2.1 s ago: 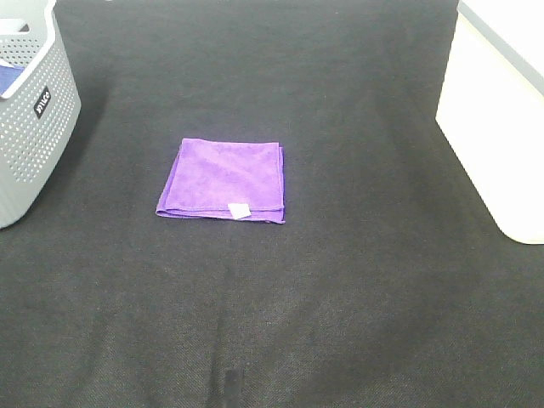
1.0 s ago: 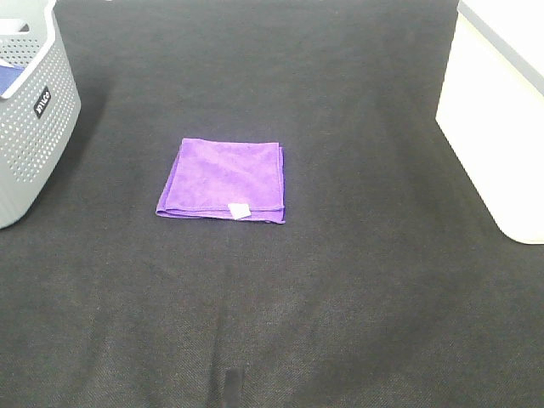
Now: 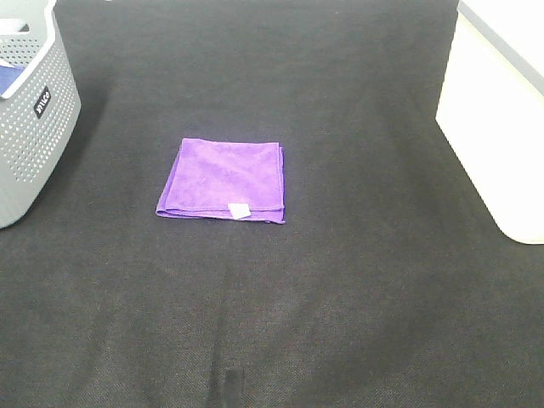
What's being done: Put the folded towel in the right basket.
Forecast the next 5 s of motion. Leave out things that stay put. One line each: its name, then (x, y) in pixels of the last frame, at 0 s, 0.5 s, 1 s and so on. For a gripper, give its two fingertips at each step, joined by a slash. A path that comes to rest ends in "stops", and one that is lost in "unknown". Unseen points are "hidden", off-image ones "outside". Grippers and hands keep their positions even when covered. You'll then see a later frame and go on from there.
purple towel: (224, 180) (224, 180) (224, 180) (224, 180) (224, 180) (224, 180) (224, 180) (224, 180) (224, 180) (231, 164) (243, 136)
black robot gripper: outside outside outside outside (507, 82)/(512, 96) (418, 107)/(439, 126) (328, 132)/(365, 157) (256, 152)/(307, 181) (258, 153)/(306, 183) (258, 136)/(296, 161) (256, 108)/(279, 124)

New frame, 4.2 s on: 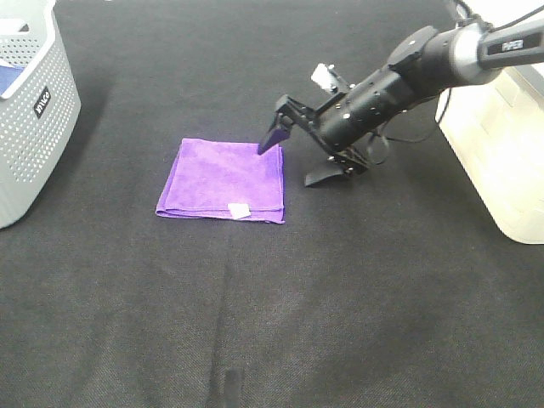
purple towel: (224, 180) (235, 153) (247, 125) (267, 87) hidden hidden hidden hidden hidden hidden hidden
black robot gripper: (259, 153)/(306, 184) (257, 125)/(289, 146) (255, 96)/(272, 109) (252, 70)/(256, 74) outside outside outside outside outside outside outside

